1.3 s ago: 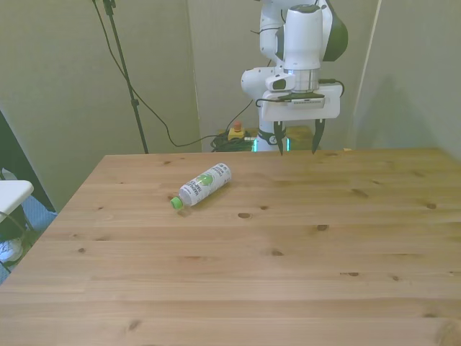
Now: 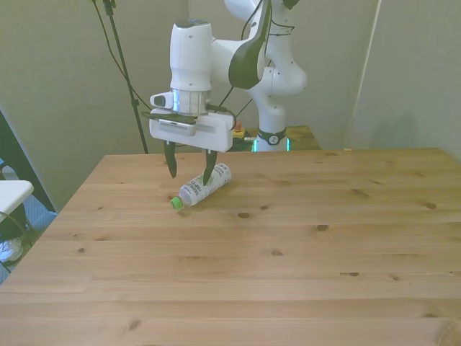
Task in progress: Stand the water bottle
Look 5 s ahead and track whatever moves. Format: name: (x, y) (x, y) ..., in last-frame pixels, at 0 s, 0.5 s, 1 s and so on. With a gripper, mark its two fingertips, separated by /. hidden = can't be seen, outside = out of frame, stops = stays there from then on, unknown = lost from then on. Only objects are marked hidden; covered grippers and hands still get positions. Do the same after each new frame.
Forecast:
water bottle with green cap: (204, 185) (204, 185) (204, 185) (204, 185) (204, 186) (206, 186) (221, 177) (245, 161) (262, 155) (250, 183) (244, 216)
gripper: (175, 176)/(203, 183) (168, 191)/(195, 200) (167, 198)/(192, 207) (169, 200)/(194, 209) (174, 202)/(195, 210) (184, 205)/(195, 208) (201, 199)/(210, 201) (218, 157)/(227, 160) (240, 150)/(250, 153) (225, 167)/(236, 172) (220, 196)/(230, 203)

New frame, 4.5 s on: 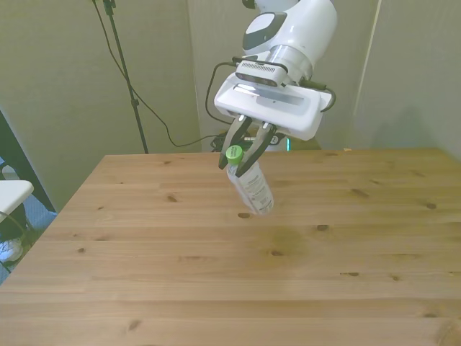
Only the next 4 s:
water bottle with green cap: (250, 183) (244, 216) (238, 246) (236, 262) (233, 262) (238, 254) stops
gripper: (225, 167)/(236, 172) (220, 196)/(230, 203) (219, 220)/(230, 228) (218, 237)/(228, 246) (215, 238)/(225, 247) (209, 234)/(227, 252) (218, 203)/(249, 228) (239, 157)/(276, 172) (264, 134)/(300, 141)

